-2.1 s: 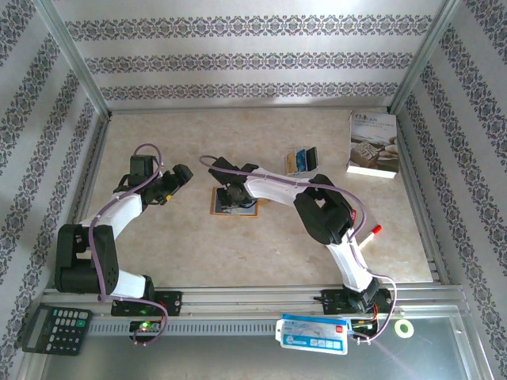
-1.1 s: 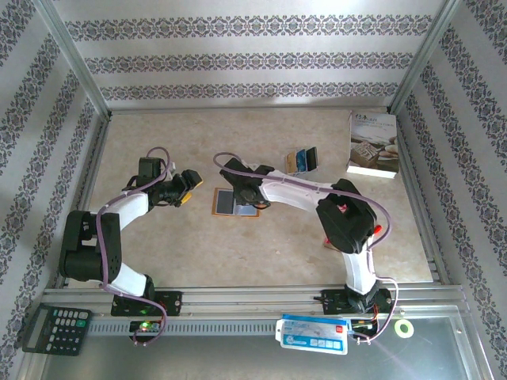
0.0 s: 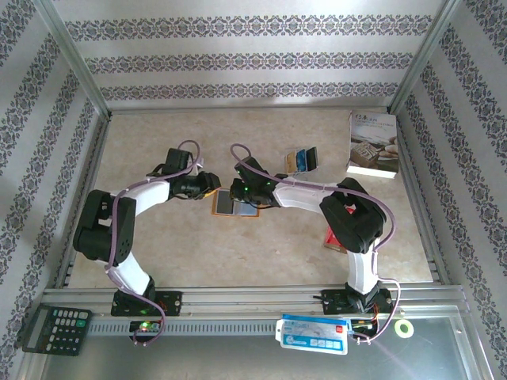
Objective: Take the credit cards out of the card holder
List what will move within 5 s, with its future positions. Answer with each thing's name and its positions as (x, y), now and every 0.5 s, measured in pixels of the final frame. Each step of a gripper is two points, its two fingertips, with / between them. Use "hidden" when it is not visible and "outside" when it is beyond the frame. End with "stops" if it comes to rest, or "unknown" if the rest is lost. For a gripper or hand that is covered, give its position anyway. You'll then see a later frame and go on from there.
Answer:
robot's left gripper: (216, 189)/(221, 186) (218, 196)/(221, 195) (216, 199)/(217, 199) (216, 198)/(217, 198) (216, 198)/(216, 198) (216, 198)/(216, 198) (216, 197)/(216, 197) (215, 198)/(215, 198) (210, 200)/(211, 199) (204, 199)/(210, 196) (220, 198)/(222, 197)

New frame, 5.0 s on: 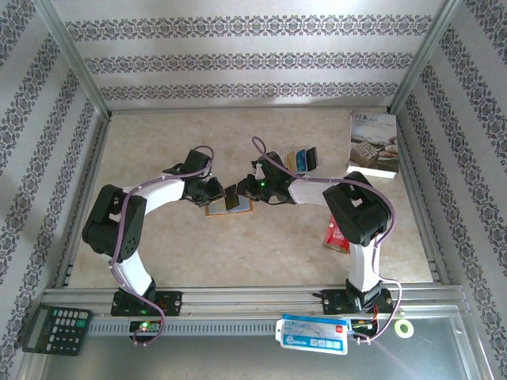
black credit card: (231, 197) (234, 199) (234, 199) (232, 199) (231, 199) (231, 199) (230, 199) (251, 188) (278, 175) (305, 162) (311, 159)
robot's left gripper: (220, 198)/(222, 196) (220, 201)/(222, 200) (221, 195)/(225, 194) (226, 198)/(228, 197) (225, 200)/(226, 199) (224, 199)/(229, 196) (223, 198)/(228, 194) (221, 199)/(228, 192) (193, 189)/(212, 177) (177, 187)/(199, 176) (179, 190)/(201, 179)
robot's right gripper: (237, 192)/(239, 193) (229, 192)/(234, 194) (239, 197)/(246, 199) (237, 197)/(243, 199) (236, 198)/(242, 200) (235, 199)/(241, 200) (232, 200)/(238, 202) (235, 197)/(235, 197) (263, 167)/(263, 167) (319, 150)/(319, 150) (316, 154)/(316, 154)

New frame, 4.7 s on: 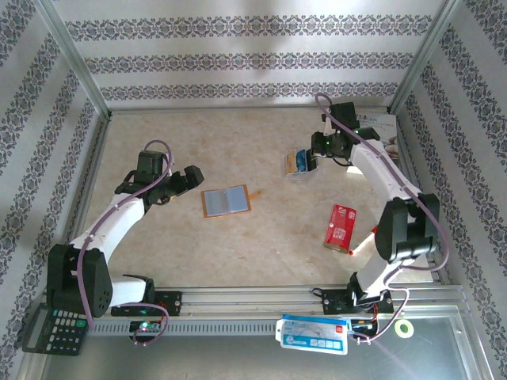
robot's left gripper: (178, 189)/(200, 177) (179, 192)/(201, 181) (180, 194)/(202, 183) (181, 195)/(202, 184) (181, 195)/(202, 184) (181, 195)/(203, 184) (181, 195)/(203, 184) (175, 197)/(196, 184) (164, 200)/(183, 184) (163, 203)/(183, 187) (172, 208)/(188, 193)
robot's right gripper: (317, 148)/(317, 148) (316, 156)/(316, 156) (315, 154)/(315, 154) (315, 154)/(315, 154) (314, 155)/(314, 155) (313, 156)/(315, 157) (308, 149)/(317, 150) (244, 178)/(261, 176) (212, 205)/(227, 200) (215, 207)/(230, 201) (221, 204)/(231, 201)

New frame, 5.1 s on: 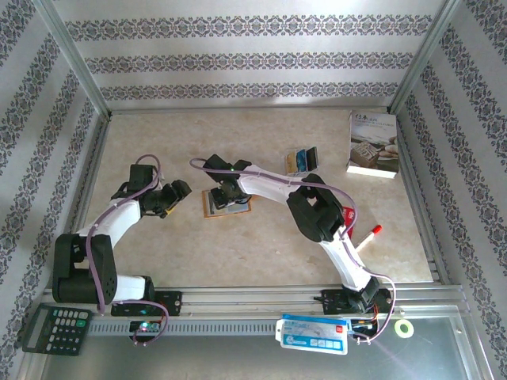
robot's left gripper: (175, 205)/(190, 193) (198, 201)/(203, 197) (209, 204)/(211, 202) (207, 205)/(210, 202) (207, 204)/(210, 202) (208, 205)/(209, 204) (208, 205)/(209, 205) (208, 205)/(212, 202) (212, 207)/(216, 204) (213, 206)/(217, 202) (228, 198)/(237, 192)
robot's right gripper: (223, 204)/(231, 201) (224, 203)/(231, 201) (224, 203)/(231, 201) (239, 197)/(247, 197) (242, 189)/(250, 190) (220, 198)/(229, 197) (223, 201)/(229, 200) (226, 200)/(230, 200) (225, 200)/(229, 200) (222, 184)/(230, 184) (247, 177)/(257, 179)

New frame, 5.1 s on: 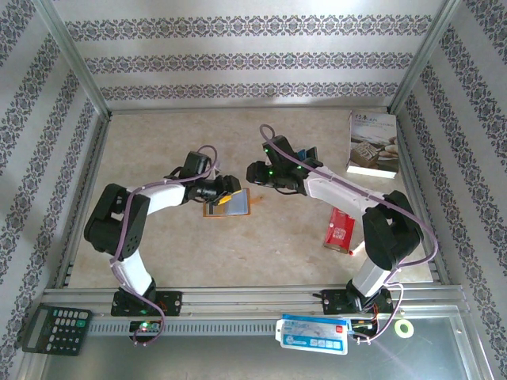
robot's left gripper: (231, 196)/(241, 190) (221, 190)/(232, 182) (207, 197)/(210, 194) (211, 202)/(213, 200) (211, 202)/(213, 200) (209, 193)/(211, 191) (207, 200)/(209, 199) (207, 201)/(208, 200) (207, 201)/(208, 200) (206, 201)/(209, 199) (205, 197)/(209, 195)
robot's right gripper: (250, 175)/(260, 177) (246, 178)/(254, 180) (222, 196)/(224, 196) (224, 200)/(226, 200) (233, 200)/(237, 201) (224, 194)/(228, 195) (223, 200)/(226, 201) stops

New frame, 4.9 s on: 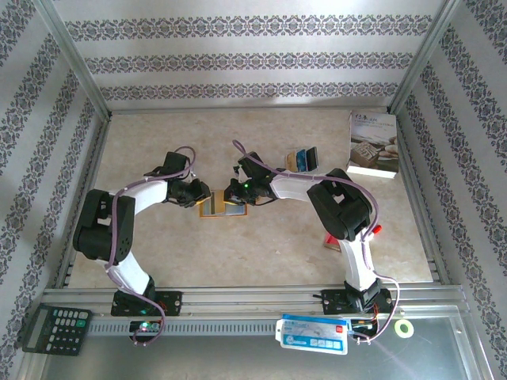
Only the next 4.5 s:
gold credit card: (217, 202) (217, 201) (217, 200) (217, 200) (228, 198) (246, 194) (295, 162) (299, 150) (296, 155) (293, 160)
robot's left gripper: (205, 199)/(209, 196) (207, 202)/(210, 200) (207, 201)/(210, 200) (208, 201)/(210, 200) (208, 201)/(209, 200) (208, 201)/(212, 198) (177, 188)/(191, 178) (164, 191)/(186, 180) (166, 194)/(187, 182) (169, 195)/(190, 184)
robot's right gripper: (225, 200)/(225, 200) (224, 200)/(225, 200) (221, 197)/(223, 198) (222, 197)/(223, 198) (221, 199)/(221, 199) (245, 194)/(245, 194) (296, 164)/(296, 164) (300, 149)/(300, 149) (297, 156)/(297, 156) (295, 149)/(303, 151)

